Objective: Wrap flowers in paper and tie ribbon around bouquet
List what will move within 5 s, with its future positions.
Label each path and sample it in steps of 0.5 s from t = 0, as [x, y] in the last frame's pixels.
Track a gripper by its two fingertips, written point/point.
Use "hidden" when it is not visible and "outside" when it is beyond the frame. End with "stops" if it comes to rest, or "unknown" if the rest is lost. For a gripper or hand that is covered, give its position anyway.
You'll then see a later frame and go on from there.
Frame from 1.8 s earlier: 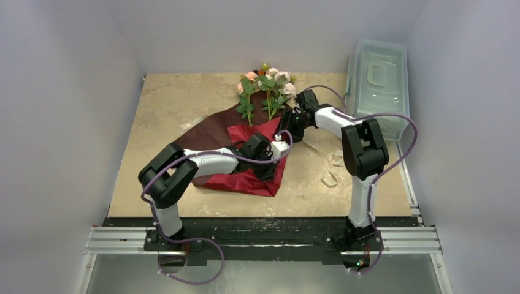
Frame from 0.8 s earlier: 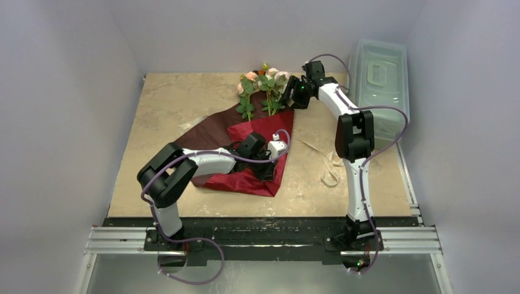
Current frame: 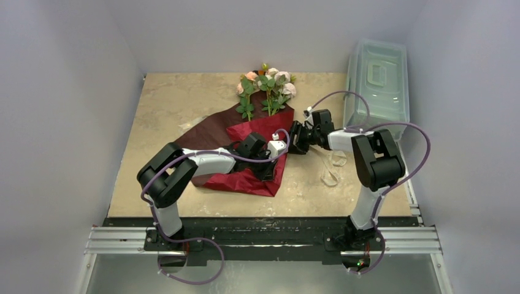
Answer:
robot's left gripper: [272, 178]/[272, 178] [270, 178]/[271, 178] [270, 171]/[271, 172] [274, 184]/[274, 184] [266, 189]/[267, 189] [267, 188]/[267, 188] [267, 189]/[267, 189] [239, 167]/[261, 172] [215, 196]/[233, 185] [212, 199]/[223, 185] [210, 193]/[214, 188]
robot's right gripper: [277, 147]/[285, 152] [272, 154]/[273, 155] [275, 156]/[275, 156] [275, 156]/[276, 156] [273, 154]/[277, 157] [272, 163]/[281, 168] [270, 177]/[272, 178] [271, 177]/[271, 177] stops

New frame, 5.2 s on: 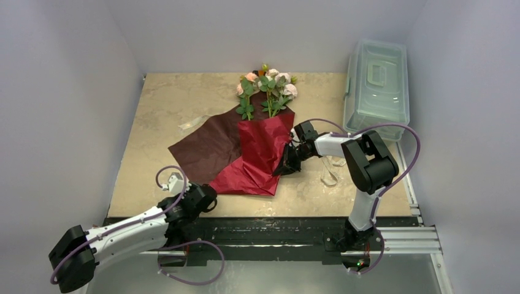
red wrapping paper: [240, 147] [240, 148] [239, 148] [239, 148] [243, 146] [249, 142] [255, 141] [259, 142] stops
robot's left gripper: [210, 191]/[211, 190] [210, 191]/[210, 191] [210, 191]/[210, 191] [211, 189]/[211, 189] [217, 171]/[217, 171] [228, 161]/[228, 161] [242, 161]/[242, 161] [262, 176]/[262, 176] stops
robot's right gripper: [274, 176]/[274, 176] [274, 169]/[286, 175] [276, 155]/[288, 158] [247, 160]/[256, 162] [247, 163]/[256, 166] [246, 160]/[258, 163] [242, 158]/[253, 161] [245, 154]/[255, 158] [266, 140]/[277, 145] [274, 133]/[285, 139] [269, 138]/[278, 143]

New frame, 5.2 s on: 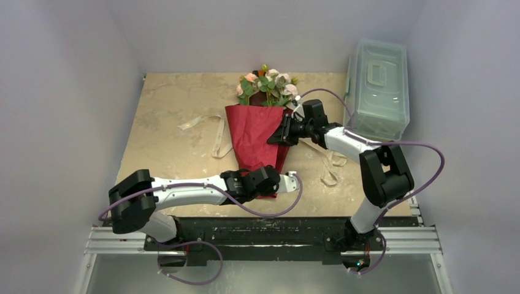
robot's left gripper: [264, 179]/[264, 179] [265, 164]/[272, 186] [258, 159]/[265, 166] [254, 179]/[260, 185] [252, 180]/[259, 187] [249, 180]/[257, 187] [248, 182]/[258, 190] [256, 175]/[265, 182] [258, 176]/[266, 184] [251, 160]/[258, 165] [234, 147]/[241, 150]
robot's right gripper: [267, 142]/[269, 143] [270, 145]/[270, 145] [272, 146]/[272, 146] [272, 149]/[273, 149] [276, 136]/[289, 141] [262, 145]/[265, 146] [269, 149]/[276, 155] [272, 156]/[278, 163] [261, 173]/[266, 178] stops

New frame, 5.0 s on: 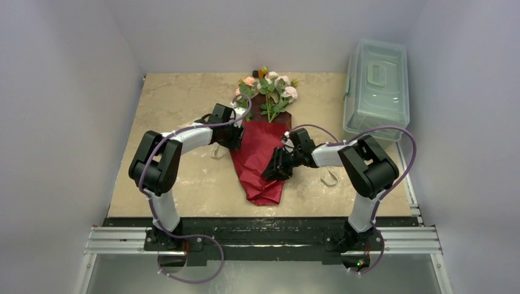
robot's left gripper: [233, 145]/[239, 148] [224, 132]/[231, 134] [225, 132]/[233, 135] [250, 186]/[252, 187] [249, 194]/[251, 194] [253, 186]/[254, 187] [264, 187]/[266, 188] [269, 194]/[270, 195] stops
robot's right gripper: [262, 177]/[267, 181] [263, 177]/[268, 181] [263, 175]/[269, 178] [263, 175]/[268, 178] [263, 175]/[268, 178] [262, 174]/[268, 177] [261, 172]/[267, 175] [262, 172]/[267, 175] [267, 149]/[272, 152] [275, 131]/[281, 134] [275, 112]/[285, 116]

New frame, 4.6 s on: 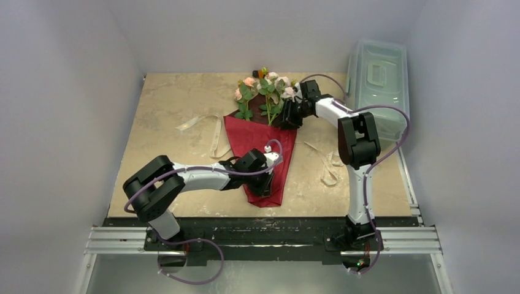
robot's left gripper: [269, 194]/[270, 195] [269, 193]/[270, 194] [266, 192]/[268, 194] [266, 192]/[268, 193] [253, 110]/[271, 113] [261, 94]/[276, 93] [269, 86]/[270, 86] [266, 93]/[266, 93] [258, 99]/[258, 99] [253, 107]/[255, 107] [238, 84]/[252, 82]
robot's right gripper: [275, 125]/[281, 128] [277, 113]/[290, 117] [284, 153]/[298, 159] [281, 159]/[282, 160] [281, 160]/[281, 160] [281, 159]/[281, 159] [280, 158]/[280, 158] [279, 158]/[279, 158] stops

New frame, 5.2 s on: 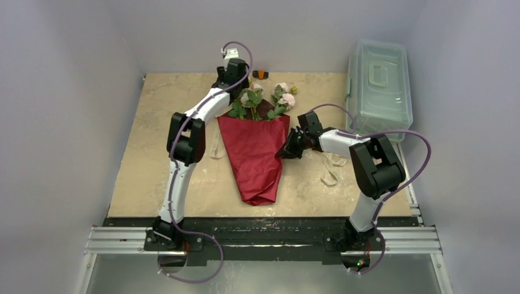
red wrapping paper: [255, 149] [255, 150] [254, 137] [255, 136] [256, 138] stops
bunch of pink flowers: [262, 106] [262, 106] [264, 98] stops
robot's left gripper: [229, 82]/[241, 80] [237, 93]/[237, 93] [237, 86]/[237, 86] [239, 81]/[240, 81] [230, 93]/[247, 91] [236, 83]/[249, 84] [259, 163]/[266, 165] [263, 166]/[269, 167] stops
robot's right gripper: [277, 156]/[277, 156] [277, 158]/[277, 158] [272, 140]/[272, 140] [274, 133]/[274, 133] [276, 145]/[276, 145] [278, 149]/[278, 149] [277, 147]/[279, 148] [281, 135]/[295, 146] [325, 145]/[338, 155] [325, 154]/[335, 161] [331, 159]/[331, 159]

